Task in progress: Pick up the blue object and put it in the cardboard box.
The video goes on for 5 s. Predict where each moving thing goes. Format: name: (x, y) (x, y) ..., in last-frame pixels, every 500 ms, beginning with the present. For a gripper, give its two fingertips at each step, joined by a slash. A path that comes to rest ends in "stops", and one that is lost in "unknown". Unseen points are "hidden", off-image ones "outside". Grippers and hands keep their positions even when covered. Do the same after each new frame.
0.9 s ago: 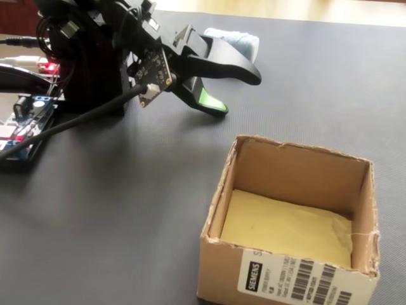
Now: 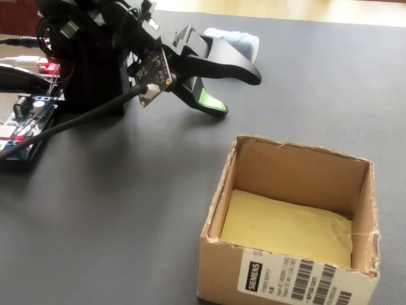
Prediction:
light blue yarn-wrapped block: (231, 48) (231, 48) (231, 48) (231, 48) (231, 48) (231, 48) (231, 48) (231, 48) (232, 50) (242, 54) (265, 60)
black robot gripper: (226, 112)/(259, 81) (226, 112)/(259, 81) (226, 110)/(259, 78) (223, 97)/(253, 59) (215, 75)/(241, 33) (225, 54)/(255, 17) (214, 48)/(245, 17) (204, 50)/(232, 20) (206, 57)/(232, 31) (218, 63)/(243, 41) (243, 67)/(272, 47)

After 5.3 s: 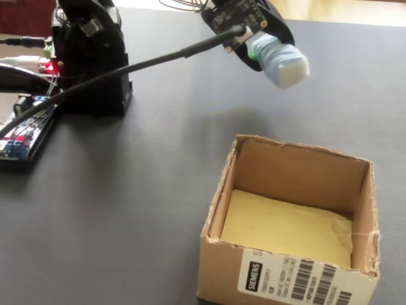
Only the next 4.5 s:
light blue yarn-wrapped block: (278, 60) (268, 67) (332, 98) (316, 150) (301, 182) (292, 209) (285, 231) stops
black robot gripper: (259, 69)/(292, 47) (251, 76)/(284, 51) (316, 93)/(364, 80) (305, 133)/(351, 140) (301, 119)/(345, 114) (304, 90)/(346, 65) (300, 67)/(339, 27) (262, 77)/(296, 39) (225, 110)/(260, 80) (225, 111)/(259, 79)

